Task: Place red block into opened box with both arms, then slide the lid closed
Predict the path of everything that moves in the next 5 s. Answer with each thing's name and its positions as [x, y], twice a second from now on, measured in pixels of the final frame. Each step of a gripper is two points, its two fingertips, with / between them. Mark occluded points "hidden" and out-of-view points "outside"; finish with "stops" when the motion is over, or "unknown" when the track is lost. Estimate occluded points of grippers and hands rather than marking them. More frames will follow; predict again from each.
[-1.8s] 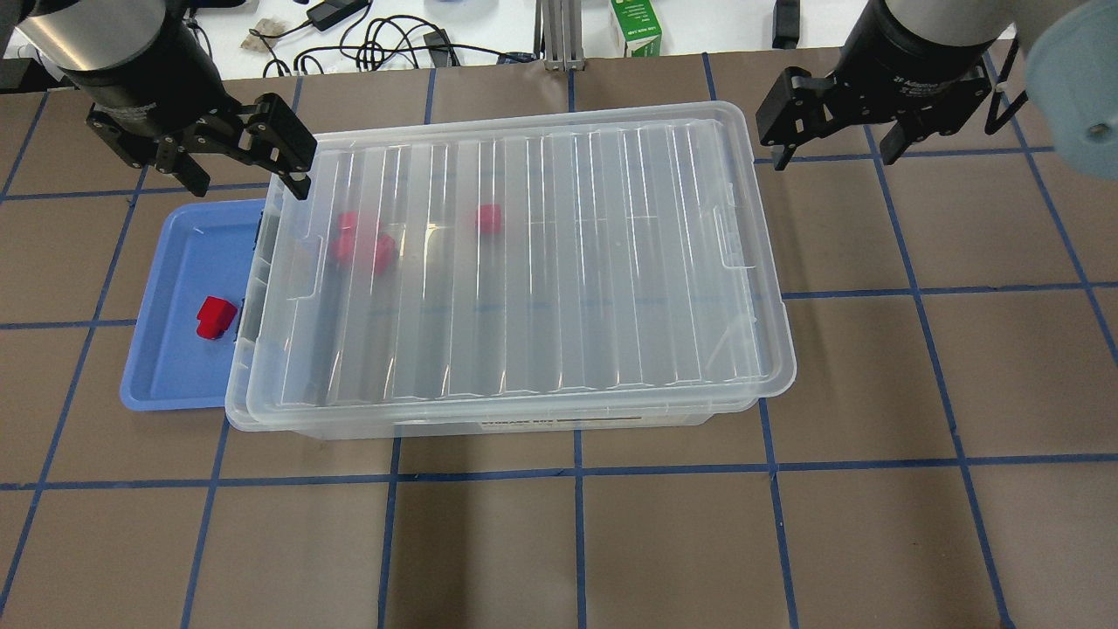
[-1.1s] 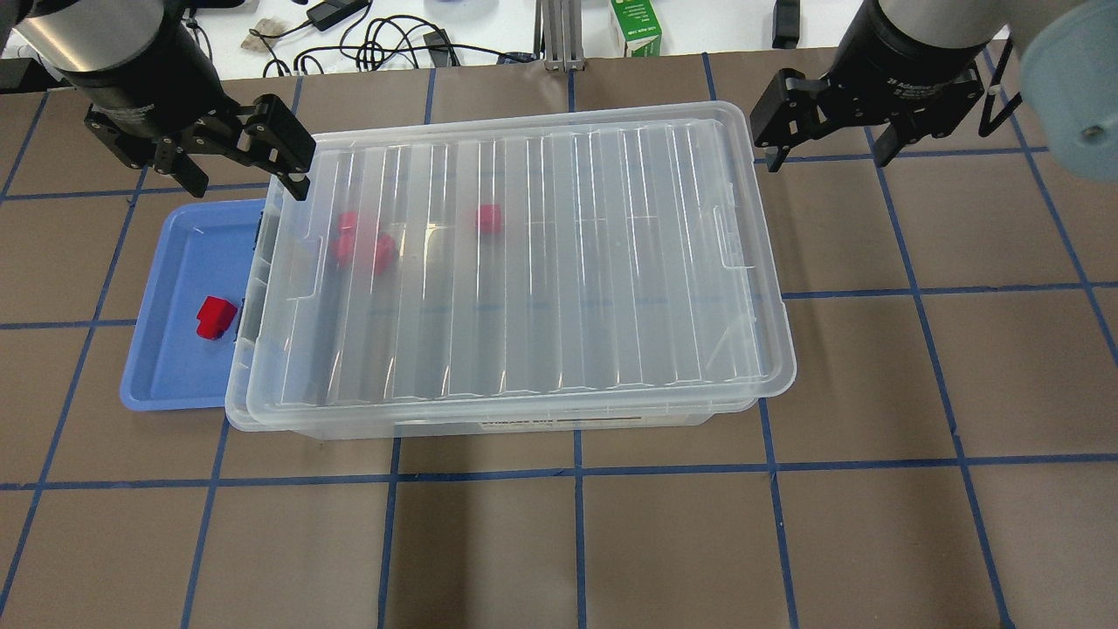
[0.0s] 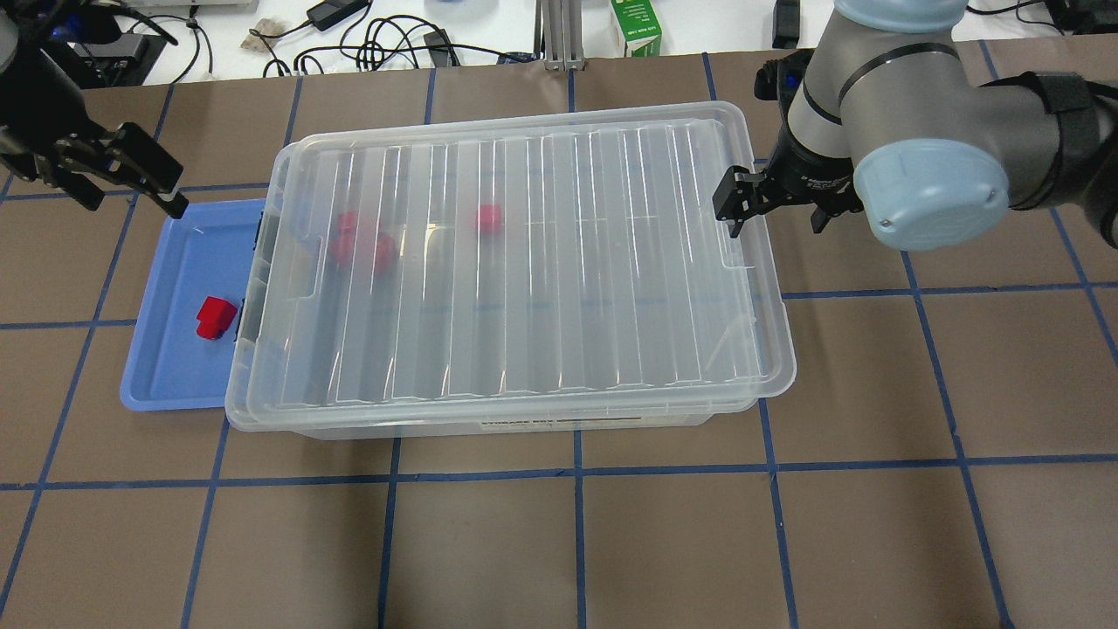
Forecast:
red block: [215, 318] [215, 318] [215, 318] [215, 318] [214, 317] [196, 294] [161, 245] [237, 270] [312, 296] [345, 317] [352, 334]
clear plastic lid: [519, 260] [519, 260] [541, 260] [581, 258] [625, 255] [653, 255] [675, 253] [679, 253] stops
robot's left gripper: [102, 206]/[180, 214] [110, 270]/[168, 282] [160, 306]/[210, 316] [185, 314]/[233, 323] [206, 319]/[241, 326] [192, 297]/[211, 302] [160, 240]/[183, 243] [279, 252]/[306, 252] [331, 295]/[357, 295] [342, 331]/[366, 330] [347, 344]/[371, 343]
robot's right gripper: [737, 229]/[813, 226] [741, 238]/[816, 235] [771, 243]/[848, 234] [799, 242]/[878, 231] [855, 237]/[939, 224] [887, 234]/[975, 219] [909, 233]/[1000, 220] [918, 233]/[1010, 220] [929, 233]/[1023, 218] [931, 214]/[1027, 200] [857, 186]/[951, 184]

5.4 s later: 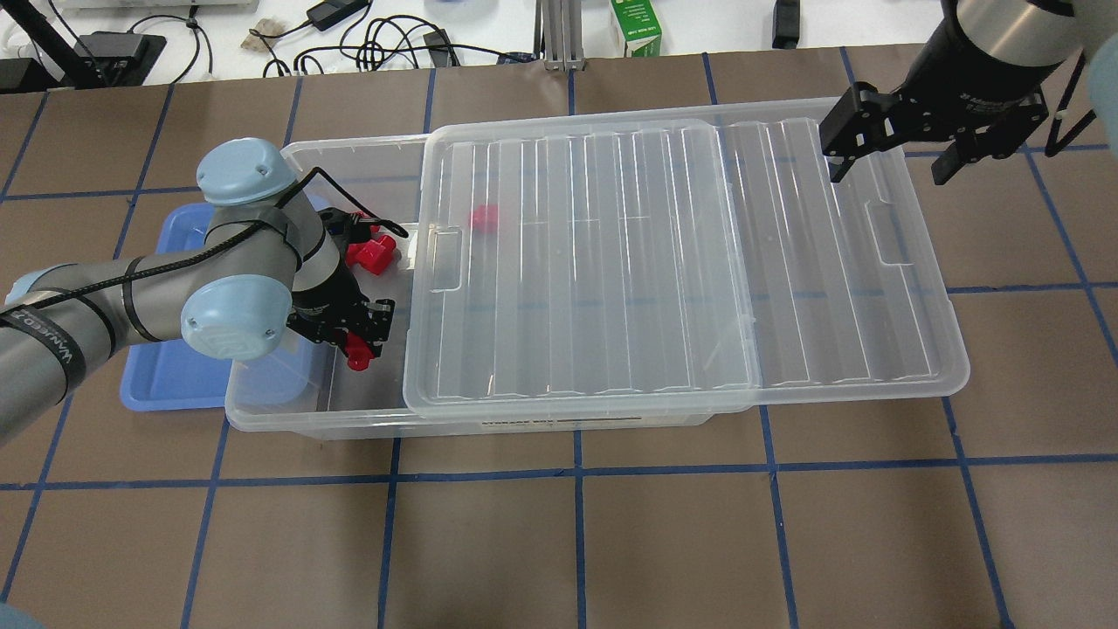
clear plastic lid: [685, 253] [685, 253] [685, 253] [685, 253] [685, 253] [685, 253] [669, 253] [630, 253] [588, 256] [547, 260] [517, 262]
robot's left gripper: [353, 352]/[377, 351] [347, 347]/[384, 345] [312, 305]/[378, 304] [272, 234]/[351, 235] [248, 175]/[337, 178] [235, 175]/[327, 178] stops
robot's right gripper: [837, 173]/[932, 176] [838, 150]/[933, 153] [839, 153]/[933, 155] [894, 161]/[987, 161] [961, 219]/[1045, 213] [950, 268]/[1029, 262] [941, 271]/[1019, 266] [894, 266]/[970, 262] [842, 270]/[916, 264] [810, 275]/[883, 267] [776, 273]/[848, 263]

